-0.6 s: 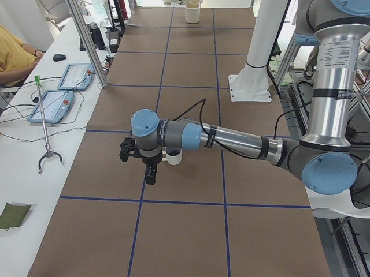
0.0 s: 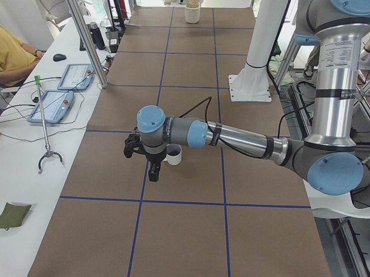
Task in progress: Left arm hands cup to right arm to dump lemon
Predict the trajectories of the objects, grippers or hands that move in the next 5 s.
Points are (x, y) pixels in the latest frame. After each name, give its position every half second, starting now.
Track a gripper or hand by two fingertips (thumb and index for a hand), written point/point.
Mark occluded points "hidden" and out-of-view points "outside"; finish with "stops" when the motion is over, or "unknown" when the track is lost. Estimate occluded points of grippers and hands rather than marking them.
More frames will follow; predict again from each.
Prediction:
human hand on the left: (39, 59)/(40, 61) outside outside outside outside outside outside (41, 62)/(42, 65) (42, 64)/(45, 66) (44, 65)/(47, 68) (45, 66)/(49, 69)
robot's left gripper: (158, 179)/(162, 159) (159, 175)/(165, 157) (157, 169)/(163, 151) (157, 168)/(163, 150) (156, 168)/(163, 150) (155, 166)/(162, 148) (155, 165)/(161, 147) (154, 165)/(161, 147) (154, 165)/(161, 147) (154, 164)/(161, 146) (154, 162)/(162, 144)

